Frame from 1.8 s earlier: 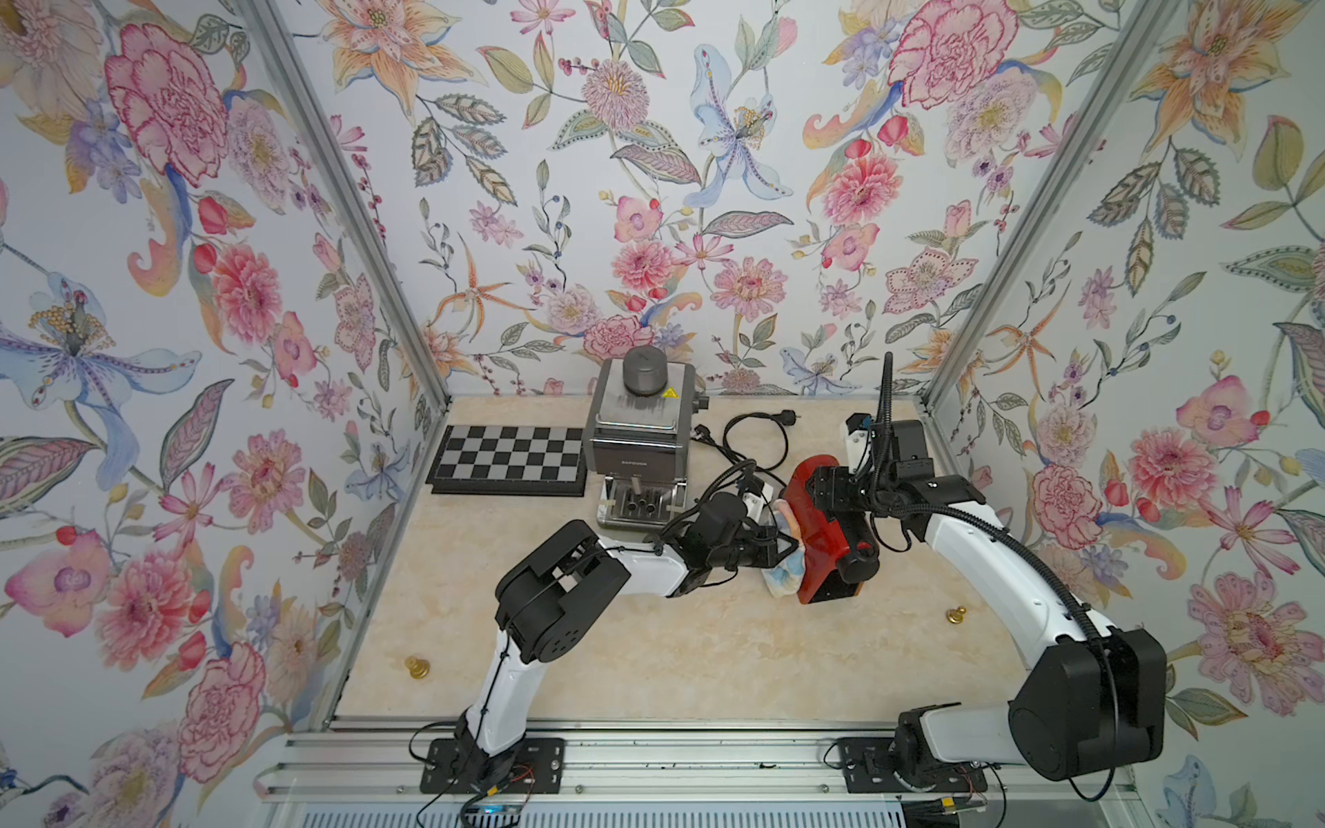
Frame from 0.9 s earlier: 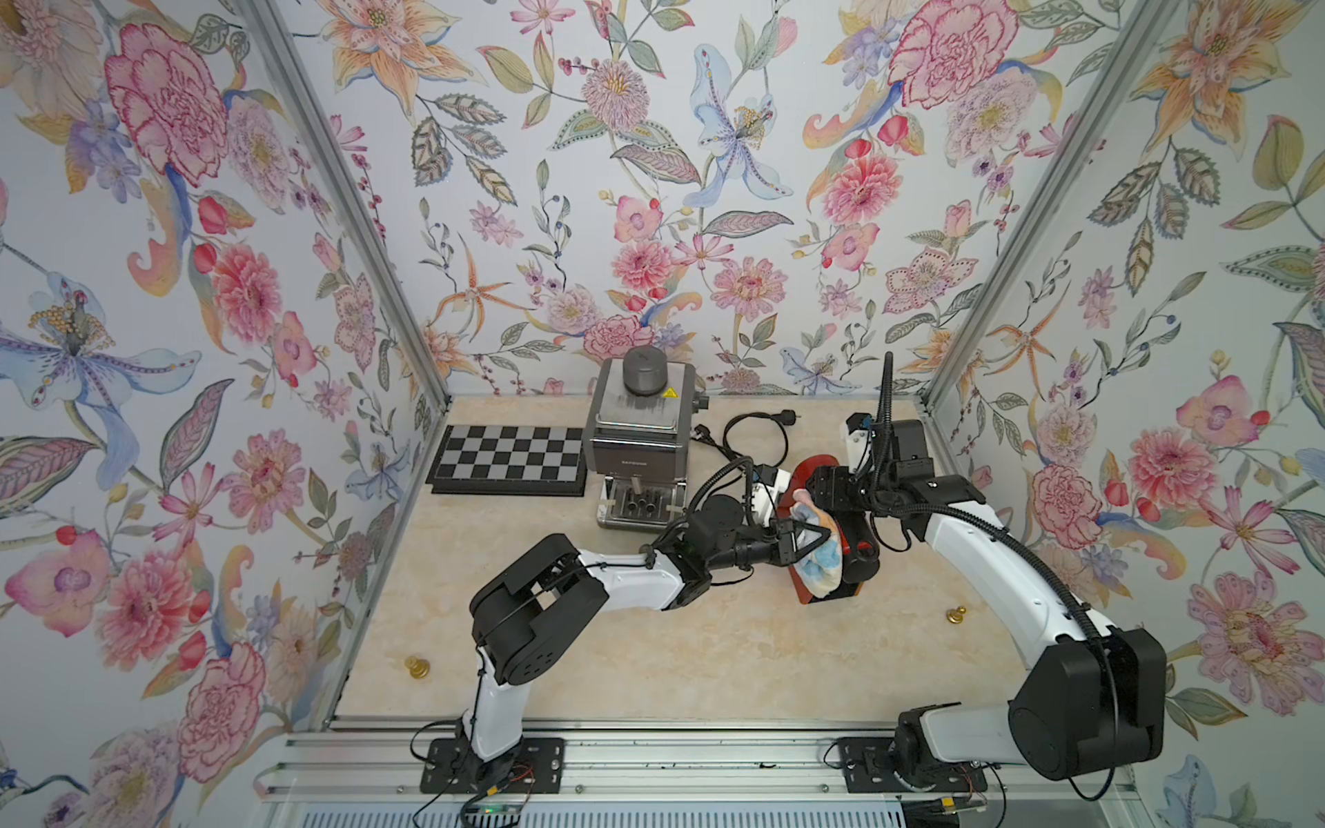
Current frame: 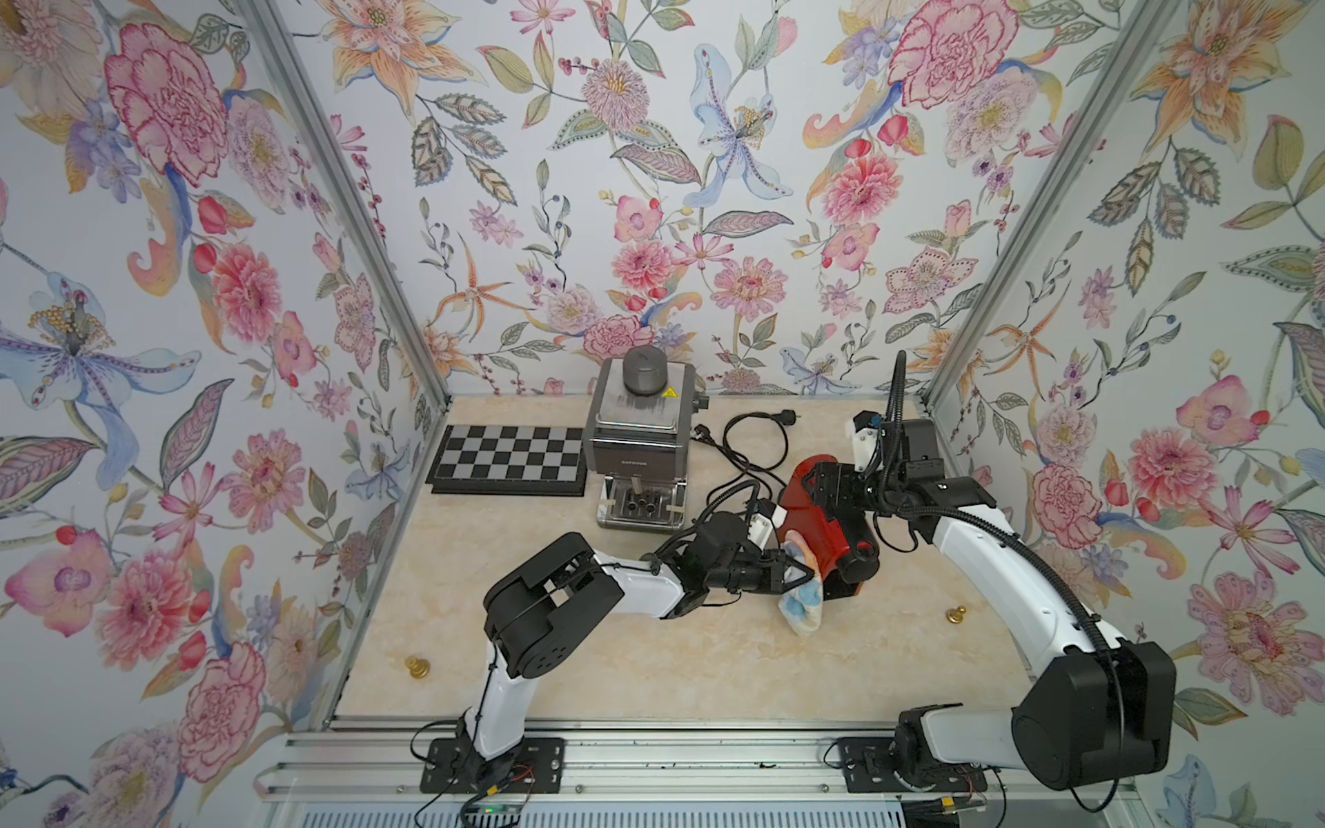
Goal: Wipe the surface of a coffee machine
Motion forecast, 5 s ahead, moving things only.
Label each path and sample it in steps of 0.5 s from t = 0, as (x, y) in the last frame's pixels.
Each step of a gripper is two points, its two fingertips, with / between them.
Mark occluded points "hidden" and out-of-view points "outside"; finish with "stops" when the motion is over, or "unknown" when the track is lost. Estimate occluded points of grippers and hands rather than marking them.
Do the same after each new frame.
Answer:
pastel multicolored cloth: (799, 582) (785, 526) (783, 503) (790, 510) (800, 513) (819, 534) (867, 594) (857, 615) (845, 607) stops
robot's left gripper: (811, 575)/(814, 575) (792, 523)/(795, 524) (786, 509)/(787, 510) (794, 515)/(795, 516) (800, 518)/(800, 518) (806, 514)/(808, 518) (831, 442)/(858, 454) (822, 463)/(858, 479) stops
robot's right gripper: (802, 481)/(848, 485) (807, 493)/(851, 490) (778, 548)/(813, 537) (799, 546)/(802, 545) (789, 542)/(801, 536) (815, 561)/(819, 560) (862, 630)/(868, 631) (849, 629)/(854, 632) (829, 601)/(833, 603) (828, 600)/(833, 602) (835, 581)/(839, 583)

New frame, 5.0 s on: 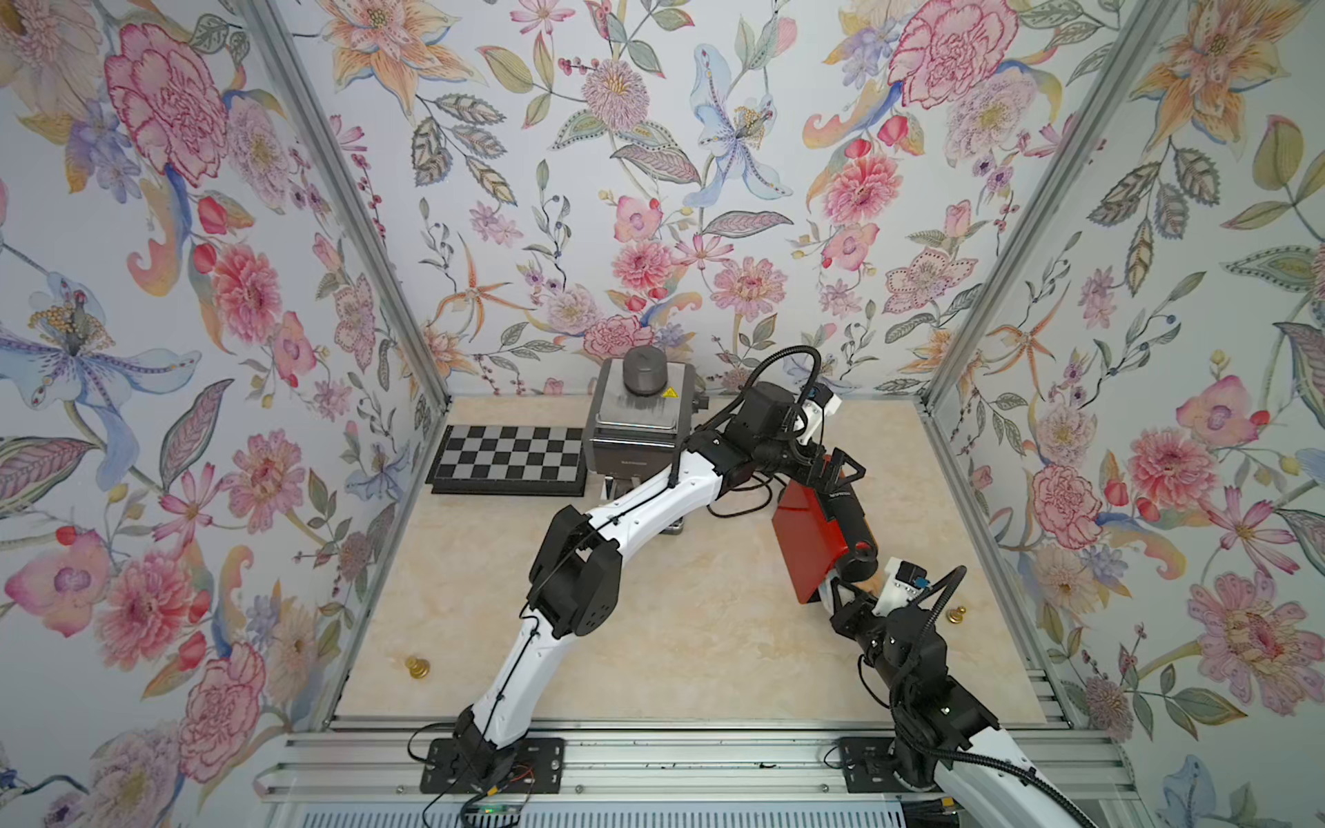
pastel multicolored cloth: (847, 598) (850, 597) (848, 596) (842, 594) (838, 595) (834, 600) (851, 571) (857, 526) (842, 493) (833, 483) (801, 467)
robot's left gripper: (826, 455)/(863, 472) (832, 455)/(869, 473) (836, 456)/(873, 474) (837, 456)/(874, 475) (837, 456)/(874, 475) (837, 456)/(874, 474) (837, 456)/(874, 474) (796, 442)/(830, 452) (797, 443)/(816, 461) (821, 463)/(835, 485) (824, 475)/(824, 479)
robot's right gripper: (835, 581)/(839, 583) (831, 574)/(836, 576) (828, 583)/(833, 585) (828, 584)/(833, 587) (828, 587)/(834, 589) (827, 598)/(833, 599) (839, 568)/(845, 569) (841, 529)/(847, 530) (835, 489)/(840, 490) (823, 485)/(825, 485) (817, 493)/(819, 492)

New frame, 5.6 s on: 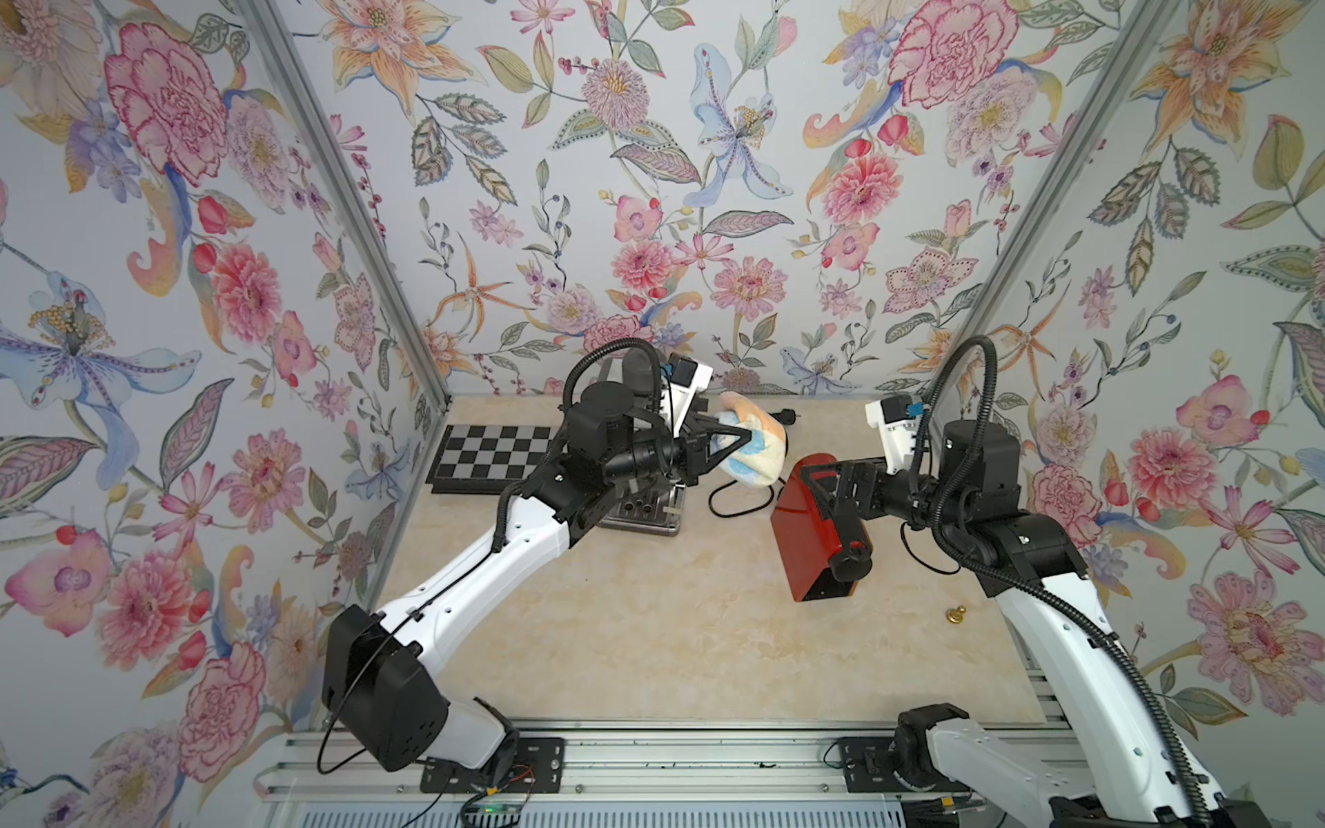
pastel multicolored cloth: (747, 439) (710, 441) (692, 445) (692, 445) (694, 445) (700, 447) stops
robot's left gripper: (746, 433)/(749, 435) (707, 436)/(711, 440) (688, 440)/(692, 443) (687, 440)/(691, 443) (688, 440)/(692, 444) (696, 441)/(700, 444) (698, 439)/(702, 442) (697, 437)/(700, 440) (698, 437)/(701, 441) (705, 435)/(708, 438) (707, 429)/(710, 432)
robot's right gripper: (802, 472)/(840, 467) (795, 473)/(851, 462) (793, 478)/(845, 468) (796, 480)/(837, 470) (791, 481)/(831, 469) (776, 486)/(812, 469) (786, 491)/(828, 477) (805, 509)/(858, 505) (814, 548)/(870, 553) (827, 539)/(877, 543) (827, 521)/(871, 516)

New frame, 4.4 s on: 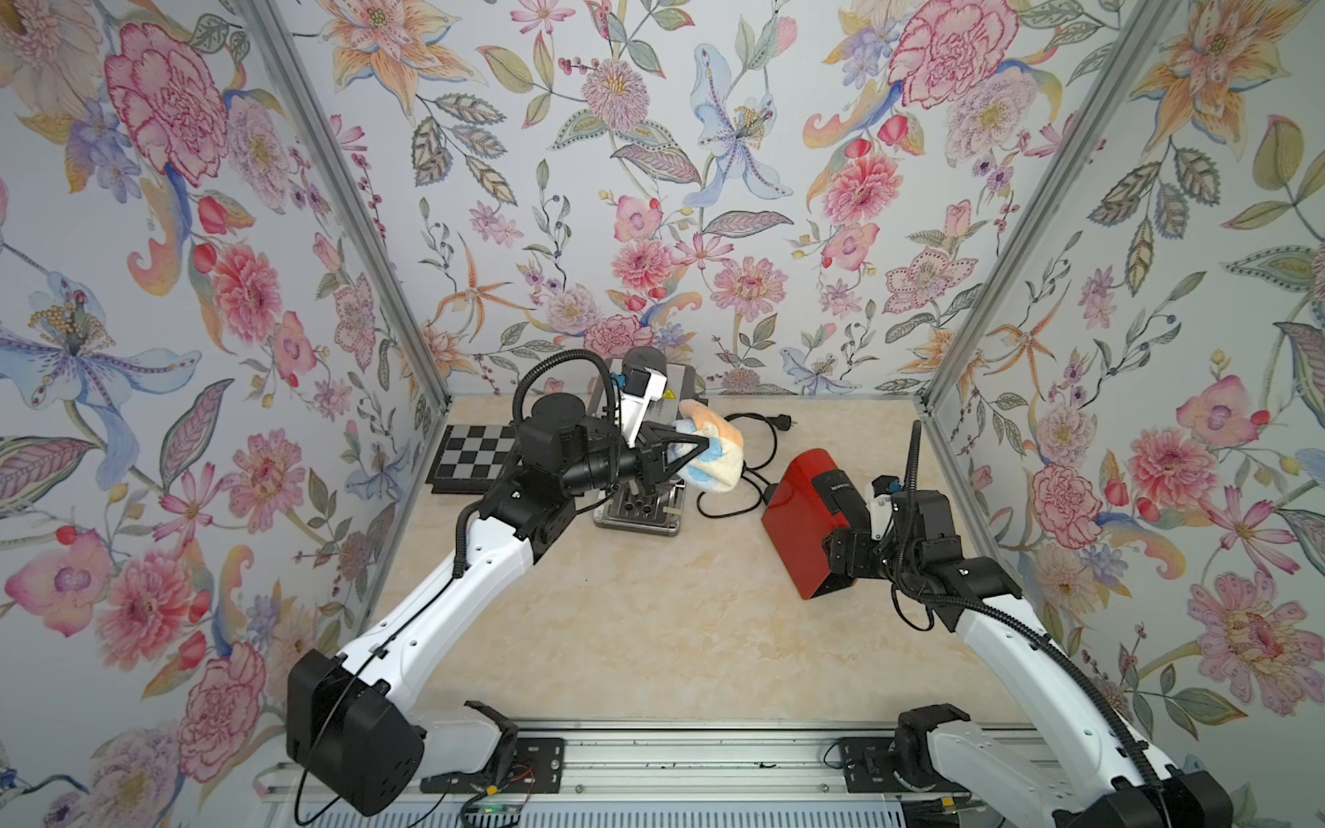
red coffee machine: (818, 524) (817, 507) (817, 492) (829, 488) (838, 484) stops
robot's right gripper: (825, 543)/(875, 547) (827, 527)/(873, 524) (832, 503)/(872, 488) (858, 440)/(900, 411) (790, 390)/(831, 371) (779, 408)/(824, 396) (812, 422)/(860, 413) (832, 450)/(879, 447) (832, 457)/(873, 461) (844, 437)/(882, 448) (855, 383)/(890, 394)

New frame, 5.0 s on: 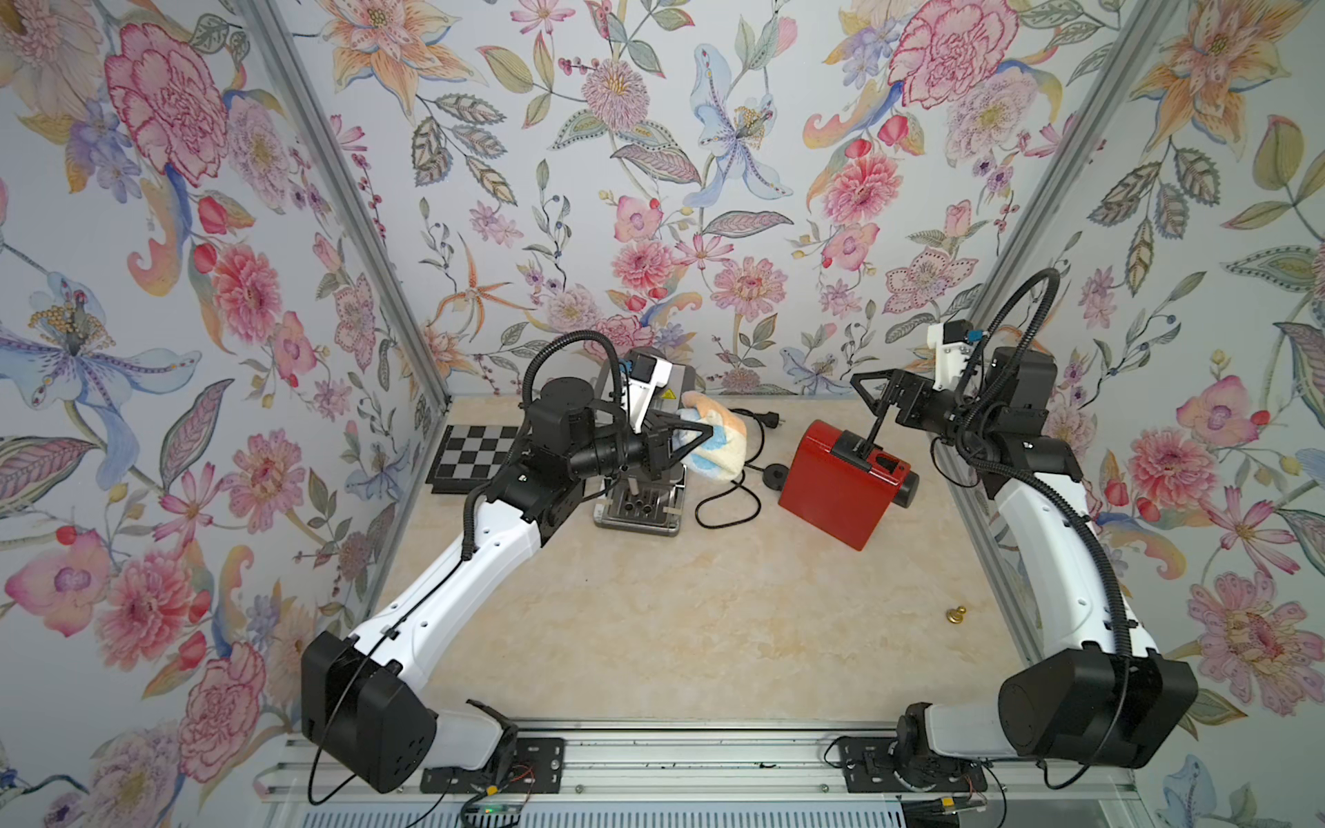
pastel multicolored cloth: (712, 437) (706, 435) (706, 436) (706, 438) (706, 439) (707, 440) (708, 441) (705, 443) (701, 443) (721, 455) (740, 467)
robot's left gripper: (708, 428)/(711, 431) (702, 427)/(705, 430) (700, 428)/(703, 431) (700, 428)/(703, 431) (705, 432)/(709, 434) (706, 432)/(709, 434) (706, 432)/(709, 434) (704, 434)/(707, 436) (697, 436)/(700, 438) (719, 449)/(722, 452) (737, 457)/(741, 459)
robot's right gripper: (853, 378)/(888, 388) (797, 368)/(828, 379) (806, 401)/(838, 413) (836, 421)/(866, 435) (847, 425)/(872, 438) (867, 384)/(893, 400) (858, 418)/(886, 435) (805, 393)/(837, 405) (781, 389)/(813, 402) (787, 400)/(813, 412) (790, 408)/(811, 413)

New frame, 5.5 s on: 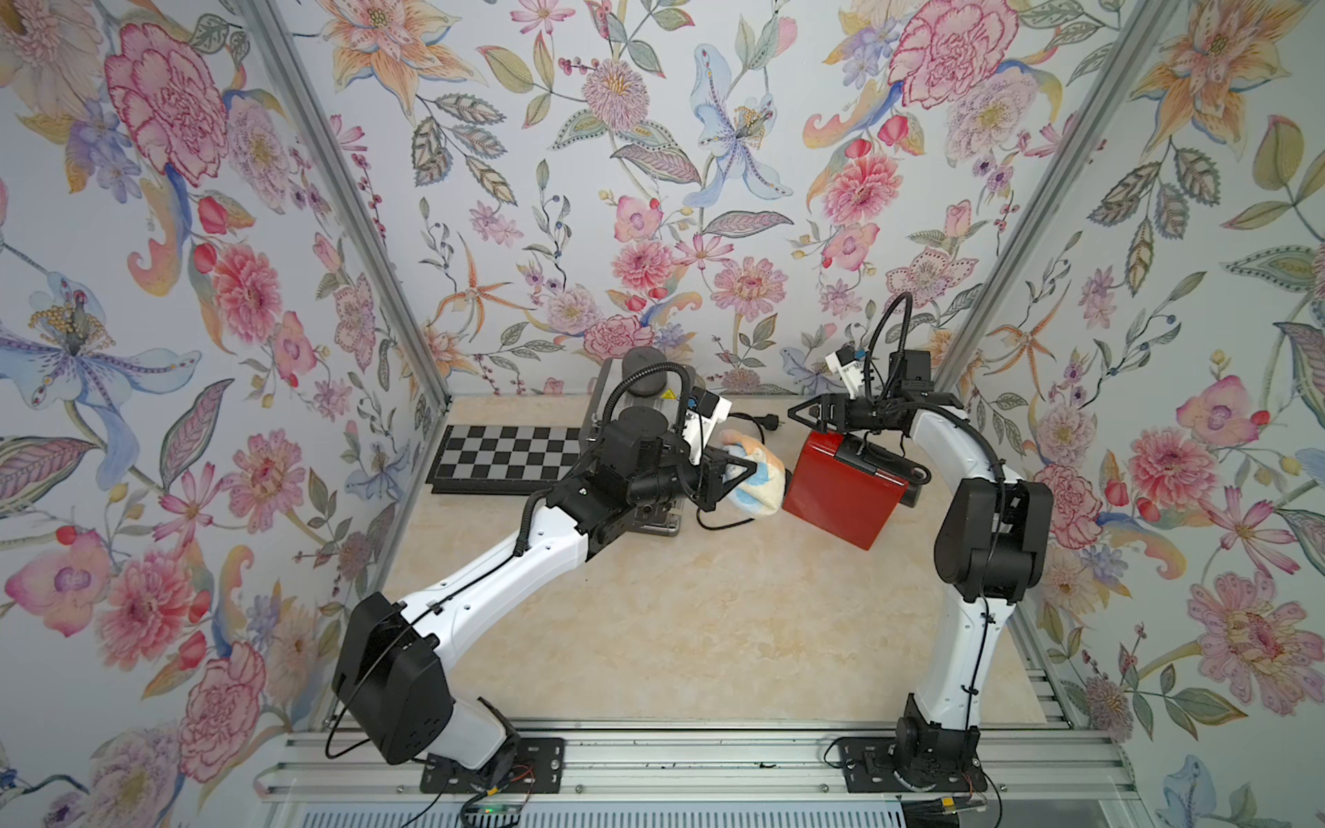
pastel multicolored cloth: (749, 474) (749, 474) (748, 474) (745, 477) (755, 483) (764, 488) (773, 489) (793, 472) (790, 467) (791, 475) (785, 497)
robot's left gripper: (751, 465)/(755, 468) (752, 465)/(756, 468) (750, 467)/(754, 470) (744, 469)/(748, 471) (744, 467)/(748, 470) (756, 473)/(760, 476) (772, 482)/(777, 484) (797, 452)/(802, 454) (790, 451)/(795, 452) (803, 460)/(808, 462) (792, 497)/(796, 498)
robot's right gripper: (788, 415)/(808, 415) (791, 417)/(818, 415) (785, 428)/(826, 420) (793, 448)/(836, 429) (797, 447)/(828, 430) (801, 469)/(833, 447) (815, 451)/(864, 433) (857, 420)/(910, 419) (853, 446)/(903, 454) stops

